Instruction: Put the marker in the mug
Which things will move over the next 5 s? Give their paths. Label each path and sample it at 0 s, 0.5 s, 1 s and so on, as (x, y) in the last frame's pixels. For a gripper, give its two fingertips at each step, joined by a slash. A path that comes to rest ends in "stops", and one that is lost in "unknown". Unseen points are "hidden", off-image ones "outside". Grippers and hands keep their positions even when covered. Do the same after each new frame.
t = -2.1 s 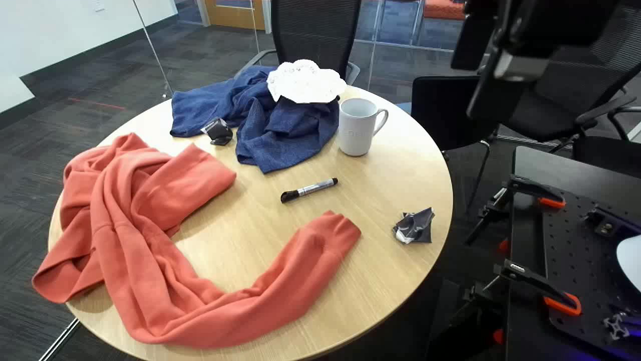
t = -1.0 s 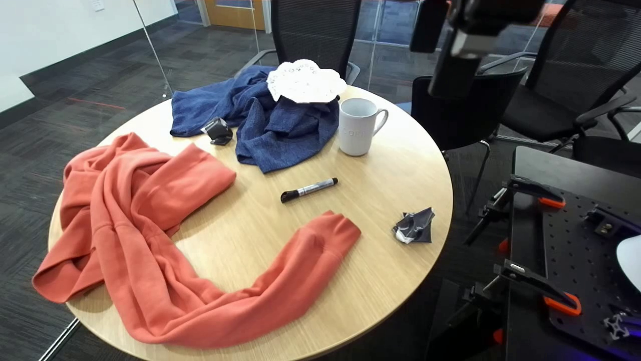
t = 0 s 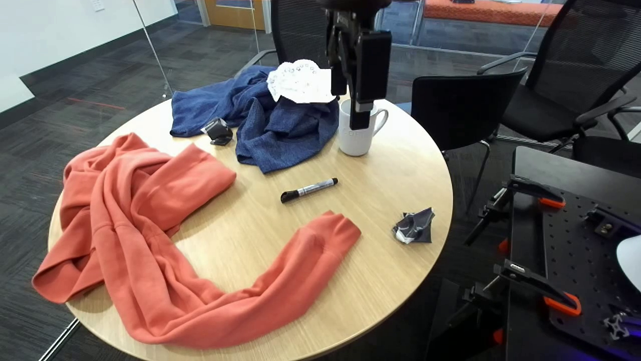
black and white marker: (309, 190) (309, 190) (309, 190) (309, 190) (309, 190) (309, 190) (309, 190) (309, 190) (309, 190) (303, 185) (294, 176)
gripper: (337, 95)/(356, 125) (333, 111)/(352, 143) (322, 118)/(339, 151) (312, 139)/(326, 170) (305, 159)/(318, 188) (302, 169)/(315, 197) (298, 173)/(309, 201) (298, 175)/(308, 202) (299, 183)/(308, 205) (301, 190)/(303, 198) (285, 177)/(287, 182)

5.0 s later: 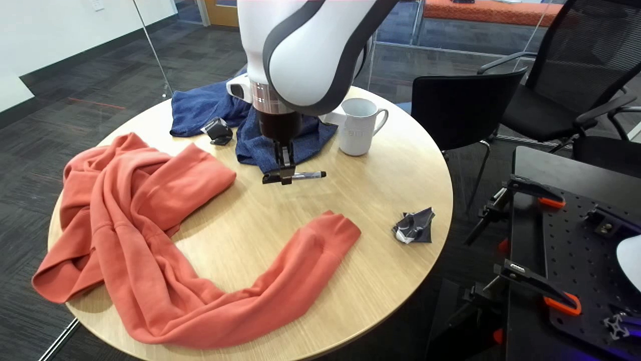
black and white marker: (294, 176) (281, 132) (284, 89) (294, 59) (299, 55) (303, 50) (307, 44) (309, 36) (317, 31) (332, 35) hidden
gripper: (285, 177)/(287, 182) (269, 131)/(269, 137) (274, 81)/(271, 87) (285, 52)/(281, 57) (287, 52)/(283, 57) (292, 46)/(287, 51) (302, 36)/(296, 42) (305, 26)/(297, 30) (315, 18)/(306, 20) (338, 20)/(329, 21) (353, 27)/(344, 27)

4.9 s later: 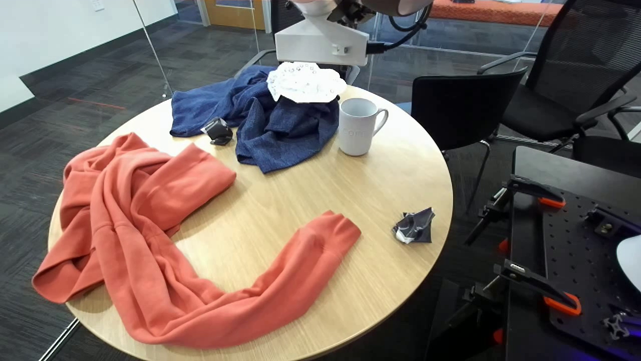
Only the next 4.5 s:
gripper: (352, 25)/(343, 25) (356, 42)/(348, 42) (357, 50)/(350, 50) (356, 53)/(348, 53) (359, 61)/(352, 61) (362, 75)/(355, 75) (363, 88)/(353, 89) (369, 85)/(338, 84) (369, 63)/(331, 60) (372, 48)/(332, 45)

